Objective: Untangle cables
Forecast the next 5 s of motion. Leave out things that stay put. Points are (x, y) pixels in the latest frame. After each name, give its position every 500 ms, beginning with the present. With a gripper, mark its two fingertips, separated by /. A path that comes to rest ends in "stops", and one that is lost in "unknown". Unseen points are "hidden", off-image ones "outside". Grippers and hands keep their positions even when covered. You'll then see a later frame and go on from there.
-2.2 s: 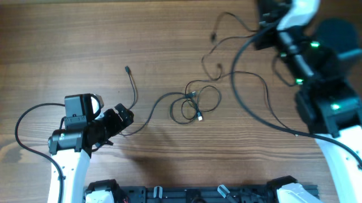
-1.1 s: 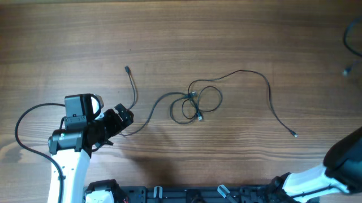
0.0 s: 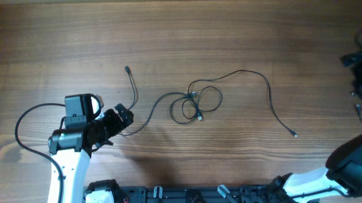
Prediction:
thin black cable with silver USB plug: (232, 98) (232, 98) (232, 98) (231, 98) (229, 96) (223, 87) (238, 75) (268, 66) (268, 84) (257, 103) (247, 110)
thicker black USB cable: (158, 107) (158, 107) (158, 107) (158, 107) (158, 107) (158, 107) (158, 106) (158, 104) (163, 108) (167, 112) (167, 112)
robot's right gripper: (341, 56)/(353, 79) (245, 53)/(265, 67) (217, 60)/(236, 76) (214, 53)/(231, 68) (215, 55)/(226, 64) (212, 60)/(212, 60) outside outside outside (276, 37)/(277, 37) (242, 81)/(270, 92)

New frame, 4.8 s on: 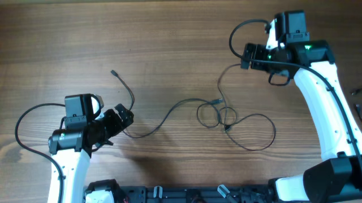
thin black cable with silver USB plug: (247, 110) (247, 109) (247, 109) (246, 110) (245, 110) (245, 110) (245, 110) (245, 110) (237, 114) (219, 80) (222, 68)
robot's left gripper: (111, 130)/(132, 115) (111, 131)/(132, 115) (111, 131)/(132, 115) (111, 131)/(132, 115) (111, 131)/(132, 115) (111, 131)/(132, 115) (111, 131)/(132, 115) (111, 131)/(132, 115) (111, 131)/(132, 115) (111, 131)/(132, 115) (111, 123)/(131, 107)
robot's right gripper: (242, 61)/(271, 66) (225, 95)/(249, 103) (230, 123)/(240, 129) (226, 123)/(230, 125) (233, 130)/(234, 131) (236, 101)/(254, 108) (220, 125)/(244, 126) (218, 136)/(241, 136) (211, 144)/(212, 144) (190, 60)/(191, 60) (237, 36)/(237, 36)

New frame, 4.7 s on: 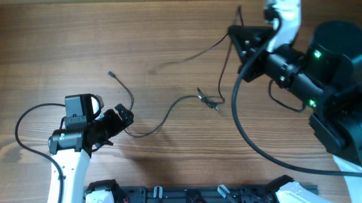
thin black cable with silver USB plug: (212, 63) (231, 72) (249, 80) (257, 79) (261, 82) (268, 87) (252, 85) (226, 82) (237, 87) (242, 85) (248, 83)
thicker black USB cable: (161, 108) (161, 109) (162, 109) (162, 109) (150, 108) (139, 111) (147, 112) (154, 108) stops
robot's left gripper: (111, 131)/(132, 115) (115, 119)/(133, 102) (155, 116)/(170, 101) (186, 113)/(197, 104) (180, 107)/(180, 107) (109, 109)/(109, 109) (138, 88)/(138, 88) (153, 87)/(153, 87) (146, 93)/(146, 93) (144, 93)/(144, 93) (139, 102)/(139, 102)
robot's right gripper: (232, 29)/(232, 29) (251, 38)/(252, 38) (281, 38)/(281, 38) (295, 37)/(295, 37) (311, 44)/(311, 45) outside (289, 34)/(290, 34) (247, 49)/(247, 49) (232, 63)/(257, 70) (191, 86)/(205, 90) (197, 99)/(197, 99)

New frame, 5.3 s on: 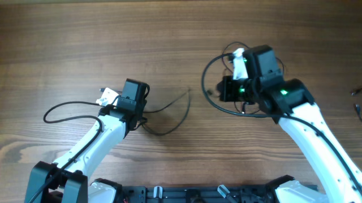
thin black cable with silver USB plug: (250, 82) (250, 83) (250, 83) (257, 76) (297, 35) (337, 37) (333, 45) (324, 45) (318, 45) stops
robot's left gripper: (133, 106)/(134, 106) (125, 121)/(137, 101) (125, 123)/(137, 100) (125, 123)/(137, 100) (125, 123)/(137, 100) (125, 123)/(137, 100) (125, 123)/(137, 100) (125, 123)/(137, 100) (125, 123)/(137, 100) (86, 131)/(93, 103) (70, 161)/(72, 129)
robot's right gripper: (218, 87)/(218, 87) (236, 68)/(249, 68) (225, 88)/(250, 84) (236, 88)/(236, 88) (302, 6)/(302, 6) (359, 11)/(359, 11) (309, 31)/(327, 39) outside/(309, 11) (228, 55)/(252, 59) (170, 116)/(193, 122) (152, 117)/(173, 133)

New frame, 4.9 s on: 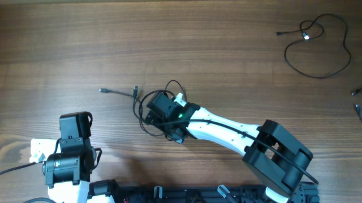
thicker black USB cable: (153, 107) (153, 107) (218, 99) (297, 106) (292, 114) (292, 112) stops
robot's right gripper: (150, 119)/(172, 133) (167, 121)/(168, 121) (250, 92)/(251, 93) (326, 102)/(326, 102) (305, 118)/(308, 125) (300, 92)/(310, 118) (281, 94)/(299, 114) (265, 122)/(290, 127) (264, 116)/(289, 114) (251, 112)/(276, 99) (253, 110)/(271, 115)

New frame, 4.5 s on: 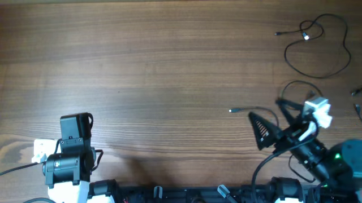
robot's left gripper: (72, 162)/(75, 130) (72, 162)/(75, 130) (72, 162)/(75, 130) (72, 162)/(75, 130) (72, 162)/(75, 130) (72, 162)/(75, 130) (72, 162)/(75, 130) (76, 174)/(81, 144) (79, 143)/(84, 123) (90, 112)/(114, 105) (100, 110)/(126, 107)
robot's right gripper: (251, 112)/(276, 99) (253, 110)/(271, 115) (258, 115)/(279, 123) (252, 116)/(280, 108) (248, 110)/(277, 104) (250, 107)/(281, 101) stops

